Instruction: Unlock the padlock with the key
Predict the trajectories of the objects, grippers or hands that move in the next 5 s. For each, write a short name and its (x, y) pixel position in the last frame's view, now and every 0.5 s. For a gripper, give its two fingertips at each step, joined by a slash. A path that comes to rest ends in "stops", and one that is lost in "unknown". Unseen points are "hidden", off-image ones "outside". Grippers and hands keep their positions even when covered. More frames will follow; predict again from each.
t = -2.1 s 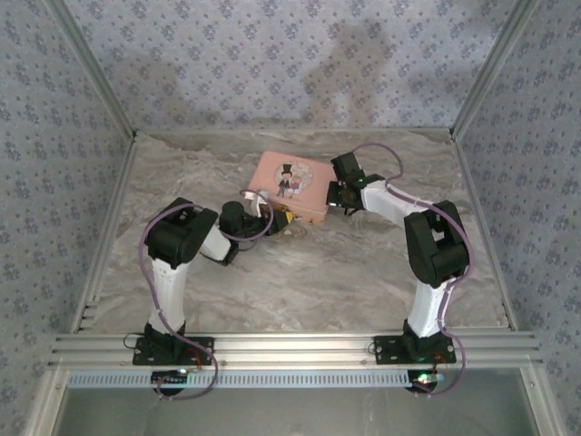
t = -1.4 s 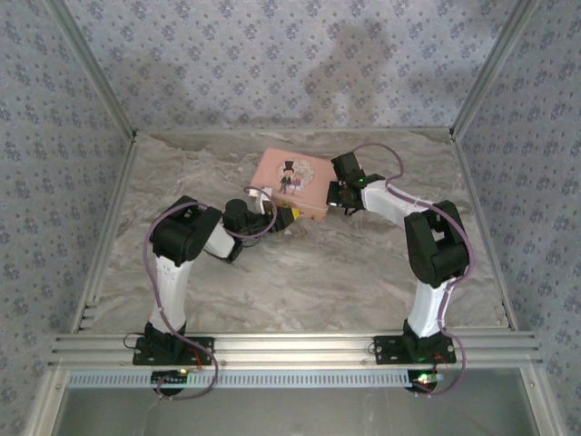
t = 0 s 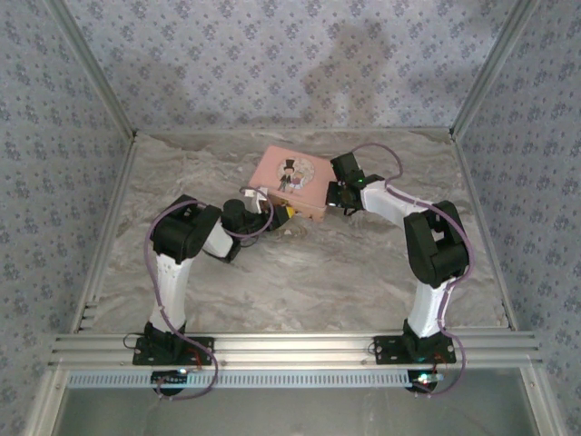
pink tin box: (293, 183) (295, 181) (295, 179) (296, 178) (299, 178) (306, 181) (313, 183) (318, 186) (321, 182) stops
small brass padlock: (286, 209) (287, 208) (286, 206) (286, 205) (287, 205) (293, 207) (299, 209) (304, 212) (309, 205) stops
small silver key: hidden hidden hidden hidden hidden hidden (350, 204) (339, 201) (334, 223) (322, 229) (323, 219)
robot's left gripper: (289, 211)/(292, 210) (290, 212)/(292, 211) (289, 211)/(292, 209) (286, 208)/(290, 206) (288, 207)/(290, 206) (289, 206)/(290, 206) (298, 211)/(299, 211) (307, 216)/(308, 216) (311, 208)/(312, 207) (314, 206)/(314, 205) (312, 199)/(313, 198)
robot's right gripper: (337, 198)/(338, 198) (338, 201)/(339, 201) (340, 203)/(341, 203) (340, 203)/(341, 204) (340, 204)/(340, 204) (344, 211)/(344, 211) (351, 202)/(351, 202) (342, 202)/(342, 202) (336, 222)/(336, 222) (325, 230)/(325, 230) (324, 221)/(324, 221)

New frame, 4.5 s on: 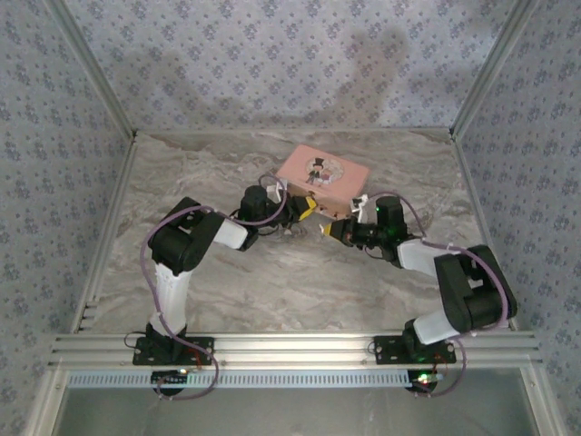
small brass padlock: (310, 203) (311, 202) (311, 201) (311, 200) (311, 200) (310, 200) (310, 199) (306, 202) (303, 205) (300, 206) (299, 207)
small silver key: (322, 229) (323, 219) (324, 210) (315, 209) (315, 206) (320, 207) (319, 207) (325, 213) (331, 220) (335, 223) (335, 223)
robot's left gripper: (314, 206)/(314, 205) (312, 199)/(313, 198) (314, 202)/(314, 201) (315, 199)/(315, 199) (315, 201)/(315, 200) (314, 200)/(314, 200) (313, 200)/(313, 200) (307, 206)/(308, 206) (305, 214)/(305, 213) (303, 212)/(303, 211) (300, 216)/(301, 215)
robot's right gripper: (325, 230)/(325, 230) (324, 220)/(324, 221) (329, 214)/(329, 214) (315, 216)/(315, 216) (318, 209)/(318, 209) (324, 210)/(324, 210) (321, 210)/(321, 210) (326, 217)/(326, 217) (333, 225)/(333, 225) stops

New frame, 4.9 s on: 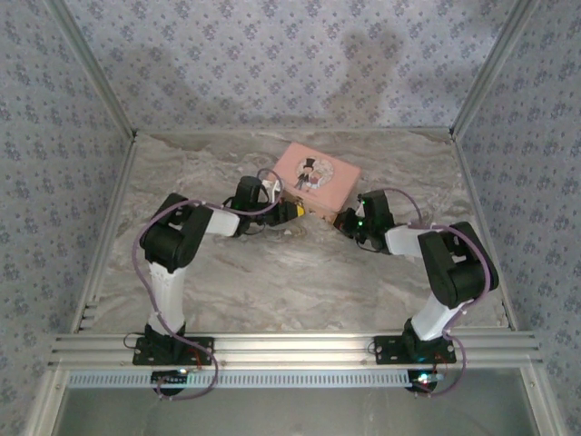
pink tin box: (313, 182) (312, 183) (326, 186) (331, 185) (333, 182) (334, 178) (334, 175) (336, 177) stops
small brass padlock: (299, 207) (299, 208) (308, 212) (314, 210) (317, 207) (318, 203) stops
small silver key: (335, 223) (336, 223) (340, 222) (333, 220) (330, 217) (330, 213) (329, 210) (329, 210) stops
robot's left gripper: (301, 214)/(301, 214) (301, 216)/(302, 216) (310, 219)/(311, 218) (317, 217)/(318, 216) (320, 208)/(321, 207) (321, 204)/(322, 203) stops
robot's right gripper: (335, 222)/(336, 222) (336, 221)/(337, 221) (339, 222)/(339, 222) (323, 225)/(324, 225) (335, 222)/(335, 222) (333, 214)/(333, 215) (334, 214)/(334, 215) (331, 209)/(331, 209) stops

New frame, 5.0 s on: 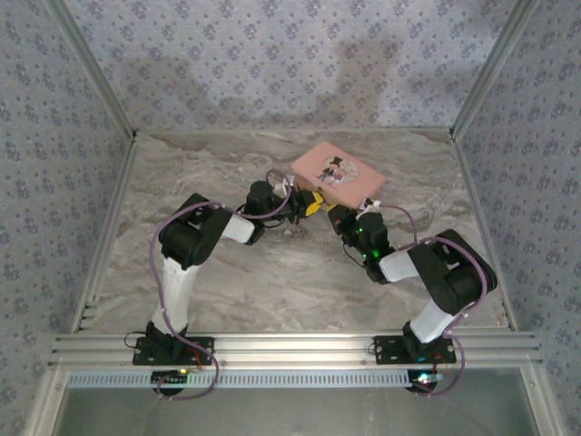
robot's right gripper: (330, 207)/(330, 208) (329, 207)/(329, 207) (329, 204)/(329, 204) (327, 200)/(327, 201) (325, 195)/(325, 195) (324, 194)/(324, 194) (333, 219)/(337, 227) (327, 214)/(339, 217) (318, 220)/(331, 218) (319, 218)/(331, 214) (320, 218)/(330, 213)

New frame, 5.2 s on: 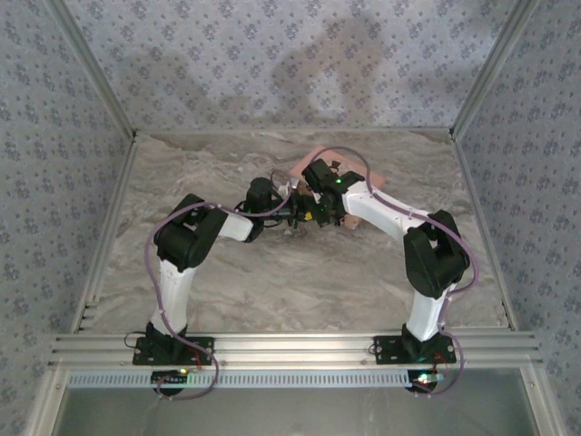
pink tin box: (336, 186) (337, 188) (338, 189) (345, 193) (340, 199) (333, 204) stops
small brass padlock: (316, 209) (316, 212) (316, 215) (325, 217) (321, 224) (315, 230) stops
robot's left gripper: (323, 208)/(323, 207) (321, 211)/(321, 210) (314, 227)/(316, 222) (301, 212)/(305, 204) (291, 183)/(299, 177) (288, 194)/(297, 189) (288, 195)/(298, 189) (289, 195)/(298, 189) (290, 191)/(300, 186) (290, 194)/(300, 189) (292, 196)/(301, 191)
robot's right gripper: (324, 217)/(329, 215) (323, 221)/(324, 221) (319, 234)/(320, 233) (330, 238)/(331, 238) (322, 250)/(322, 250) (319, 252)/(326, 249) (316, 248)/(329, 243) (315, 246)/(329, 242) (318, 244)/(325, 242) stops

